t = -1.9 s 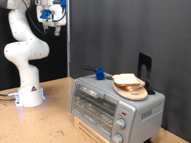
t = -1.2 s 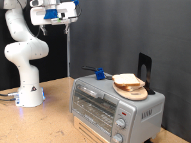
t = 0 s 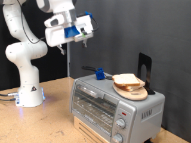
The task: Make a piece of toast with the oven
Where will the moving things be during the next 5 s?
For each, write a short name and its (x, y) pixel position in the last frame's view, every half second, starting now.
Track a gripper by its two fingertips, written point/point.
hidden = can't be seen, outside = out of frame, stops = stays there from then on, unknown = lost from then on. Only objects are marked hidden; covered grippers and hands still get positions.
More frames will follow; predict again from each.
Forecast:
glass toaster oven door with gray handle: (93, 107) (93, 107) (93, 107) (93, 107) (92, 108) (90, 110) (84, 115) (82, 117) (81, 118) (80, 121) (78, 125)
gripper: (66, 53)/(83, 48) (71, 66)/(89, 61) (73, 69)/(90, 62) (68, 79)/(85, 73) (65, 90)/(82, 85) (58, 93)/(75, 88) (46, 98)/(65, 95) (43, 106)/(63, 103) (41, 110)/(62, 107) (38, 113)/(58, 111) (31, 118)/(52, 117)

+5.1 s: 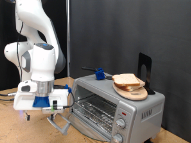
glass toaster oven door with gray handle: (77, 126) (74, 133) (73, 137) stops
gripper: (30, 119)/(51, 118) (27, 129)/(48, 129) (31, 137)/(51, 137) (35, 133)/(55, 129) (33, 118)/(54, 112) (29, 113)/(48, 104) (29, 97)/(47, 85) (50, 87)/(63, 71) (61, 76)/(72, 63) (73, 64)/(79, 51) (78, 53)/(80, 46)

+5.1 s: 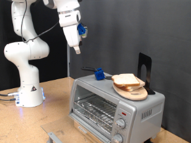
gripper: (79, 53)/(80, 46) (94, 46)/(91, 41) (94, 43)/(91, 39) (93, 44)/(91, 40) (93, 45)/(91, 41) (95, 55)/(93, 51) (96, 63)/(93, 59) (97, 70)/(94, 65) (99, 72)/(97, 67) (100, 73)/(97, 68) (100, 75)/(97, 69)

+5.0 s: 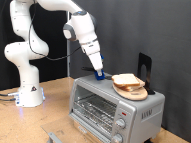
gripper: (100, 75)/(97, 69) (100, 76)/(97, 70) (101, 76)/(98, 70) (100, 77)/(98, 71) (101, 78)/(99, 72) (101, 77)/(100, 73) (101, 77)/(100, 74) (102, 79)/(100, 74) (104, 77)/(101, 71) (102, 71)/(97, 66) (100, 72)/(95, 68)

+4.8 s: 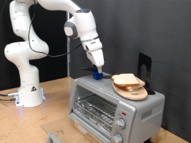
gripper: (100, 72)/(95, 68) (100, 73)/(96, 69) (99, 76)/(95, 71) (99, 76)/(95, 71) (98, 76)/(95, 72) (98, 76)/(96, 73) (98, 76)/(96, 73) (98, 77)/(95, 72) (99, 77)/(95, 72) stops

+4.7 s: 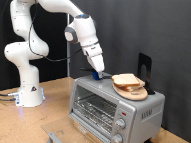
black spatula with blue grip block: (98, 74) (98, 74) (98, 74) (98, 74) (98, 74) (97, 73) (97, 73) (97, 69) (97, 60) (98, 58) (88, 55)
gripper: (100, 77)/(96, 72) (100, 77)/(95, 73) (99, 78)/(95, 73) (99, 77)/(95, 73) (99, 77)/(95, 72) (98, 76)/(96, 73) (98, 76)/(96, 73) (98, 73)/(95, 70) (97, 63)/(95, 60) (97, 61)/(97, 58) (85, 58)/(87, 55)

